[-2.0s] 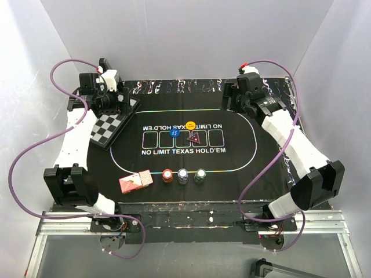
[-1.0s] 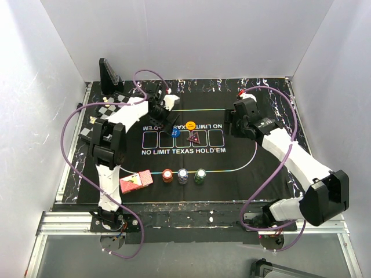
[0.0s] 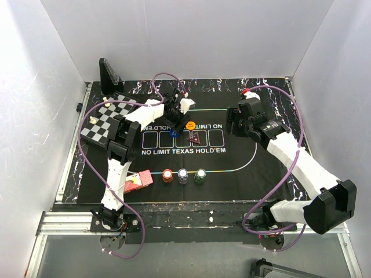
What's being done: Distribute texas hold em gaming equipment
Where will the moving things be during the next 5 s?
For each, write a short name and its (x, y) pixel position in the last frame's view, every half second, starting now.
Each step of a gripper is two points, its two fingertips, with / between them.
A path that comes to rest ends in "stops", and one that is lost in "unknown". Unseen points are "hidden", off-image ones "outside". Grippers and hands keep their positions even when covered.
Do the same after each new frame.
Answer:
blue small blind button: (174, 133) (172, 135) (162, 139) (146, 142) (142, 142) stops
yellow big blind button: (190, 125) (190, 125) (190, 125) (190, 125) (190, 125) hidden hidden hidden hidden (195, 109) hidden
left gripper: (172, 130)/(179, 134) (169, 132)/(176, 136) (159, 137)/(166, 140) (142, 139)/(149, 143) (137, 117)/(147, 123) (133, 116)/(146, 120) (132, 113)/(144, 117) stops
right gripper: (228, 134)/(241, 137) (228, 135)/(241, 138) (226, 136)/(238, 138) (220, 136)/(233, 138) (194, 127)/(207, 126) (182, 132)/(196, 130) (184, 133)/(194, 129) (188, 128)/(196, 126) (191, 119)/(199, 117) (196, 113)/(205, 112) (181, 119)/(193, 118)

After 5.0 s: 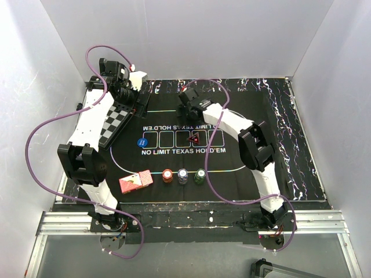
red and black triangular marker: (194, 138) (194, 138) (202, 139) (226, 144) (255, 151) (257, 151) hidden hidden hidden (257, 151) (257, 151)
left gripper: (130, 114)/(143, 118) (129, 115)/(141, 119) (128, 116)/(141, 120) (128, 116)/(141, 121) (128, 118)/(140, 122) (127, 119)/(140, 124) (124, 121)/(137, 125) (122, 124)/(135, 126) (120, 124)/(133, 126) (119, 123)/(131, 125) (117, 123)/(129, 125)
right gripper: (180, 120)/(192, 119) (183, 138)/(196, 137) (191, 140)/(203, 138) (215, 143)/(227, 142) (233, 145)/(246, 144) (211, 141)/(223, 140) (171, 161)/(182, 154) (162, 174)/(172, 167) (163, 176)/(172, 170) (164, 176)/(172, 171) (162, 171)/(169, 167)

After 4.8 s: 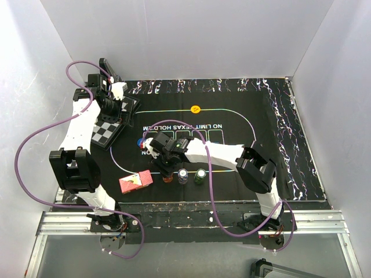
small stack of red poker chips: (167, 174) hidden hidden hidden (152, 151) stops
left gripper: (117, 123)/(130, 125) (116, 124)/(128, 125) (114, 124)/(127, 126) (112, 125)/(125, 127) (112, 125)/(125, 127) (111, 126)/(124, 127) (109, 128)/(122, 129) stops
right gripper: (164, 175)/(172, 171) (157, 163)/(164, 158) (151, 154)/(159, 150) (149, 153)/(157, 148) (147, 155)/(158, 148) (153, 159)/(164, 151) (161, 170)/(171, 162) (163, 177)/(173, 170) (163, 180)/(173, 172) stops

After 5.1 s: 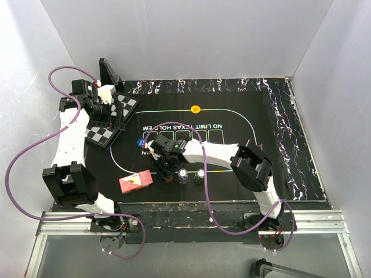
small stack of red poker chips: (168, 175) (168, 175) hidden hidden (205, 116) stops
right gripper: (165, 179)/(172, 174) (165, 178)/(172, 172) (175, 155)/(182, 151) (195, 113)/(204, 112) (200, 118)/(210, 116) (194, 121)/(208, 118) (172, 142)/(185, 137) (161, 172)/(171, 165) (162, 180)/(172, 172) (162, 186)/(173, 176) (164, 184)/(173, 176)

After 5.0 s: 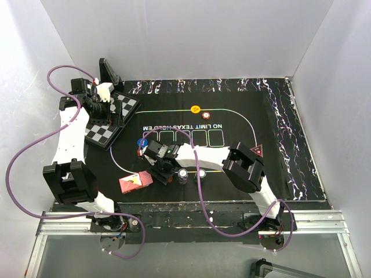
small stack of red poker chips: (168, 177) (168, 175) hidden hidden (234, 159) (239, 160) (239, 160) (239, 160) (239, 160) hidden hidden
right gripper: (165, 184)/(173, 176) (166, 181)/(173, 175) (168, 168)/(175, 162) (206, 148)/(215, 145) (229, 159)/(239, 157) (233, 161)/(244, 160) (229, 155)/(243, 156) (209, 152)/(221, 151) (177, 167)/(189, 161) (175, 174)/(187, 167) (177, 177)/(188, 171)

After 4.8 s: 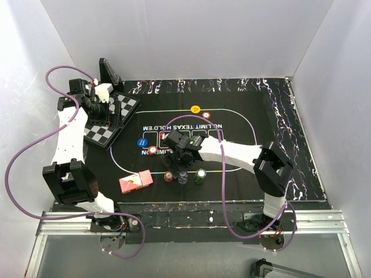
small stack of blue and white poker chips: (183, 174) (183, 174) (183, 174) (183, 174) (178, 164) (165, 155) (162, 153) stops
right gripper: (176, 177)/(188, 170) (177, 177)/(187, 172) (179, 177)/(187, 172) (179, 176)/(187, 171) (173, 166)/(182, 161) (161, 157)/(169, 153) (159, 157)/(167, 152) (158, 157)/(169, 151) (171, 156)/(183, 150) (176, 172)/(187, 165) (179, 185)/(189, 177)

